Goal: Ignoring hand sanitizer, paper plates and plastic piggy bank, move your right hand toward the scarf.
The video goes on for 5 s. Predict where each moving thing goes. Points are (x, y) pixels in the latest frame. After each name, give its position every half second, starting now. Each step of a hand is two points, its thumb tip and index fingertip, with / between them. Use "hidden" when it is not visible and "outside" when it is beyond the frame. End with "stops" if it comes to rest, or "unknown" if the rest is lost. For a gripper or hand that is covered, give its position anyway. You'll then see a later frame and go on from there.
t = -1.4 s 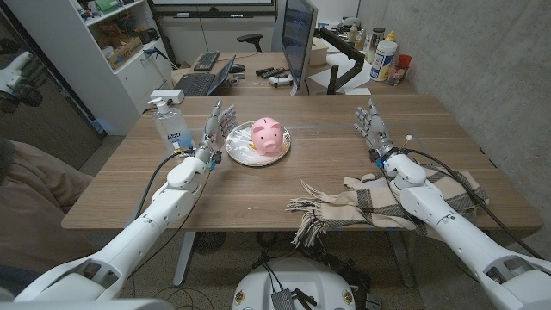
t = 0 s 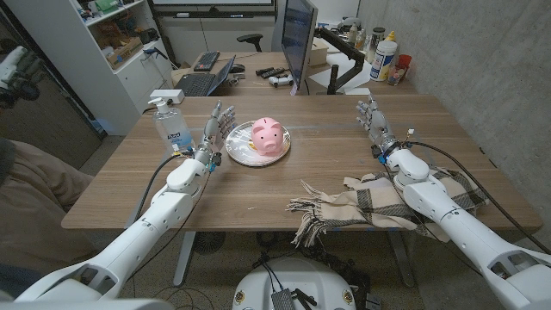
left robot hand: (220, 101)/(233, 107) (221, 100)/(234, 105) (223, 99)/(235, 104) (223, 99)/(233, 104) (224, 99)/(235, 103) (226, 100)/(237, 105) (229, 101)/(240, 106) stops
right robot hand: (369, 96)/(359, 102) (370, 94)/(361, 100) (370, 92)/(363, 98) (371, 91)/(366, 96) (374, 92)/(373, 95) (378, 95)/(379, 95) (380, 99)/(382, 95) (379, 105)/(384, 98) (378, 111)/(386, 102) (377, 118)/(386, 107) (380, 125)/(388, 112)

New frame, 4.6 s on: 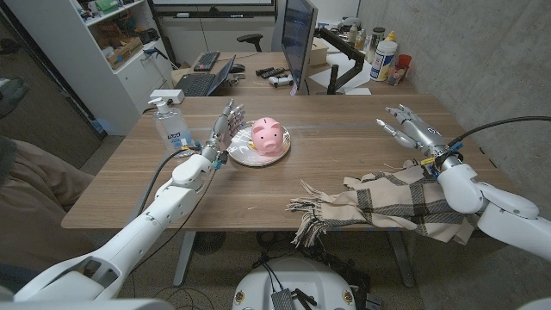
left robot hand: (232, 99)/(243, 105) (232, 98)/(244, 103) (234, 98)/(246, 103) (236, 97)/(247, 103) (237, 97)/(248, 103) (239, 96)/(250, 102) (240, 95)/(252, 101) stops
right robot hand: (377, 120)/(386, 108) (381, 127)/(388, 113) (384, 134)/(391, 120) (386, 140)/(394, 124) (387, 147)/(394, 130) (391, 151)/(399, 135) (394, 154)/(403, 139) (395, 157)/(405, 143) (395, 161)/(405, 147) (397, 165)/(408, 151) (399, 168)/(410, 154)

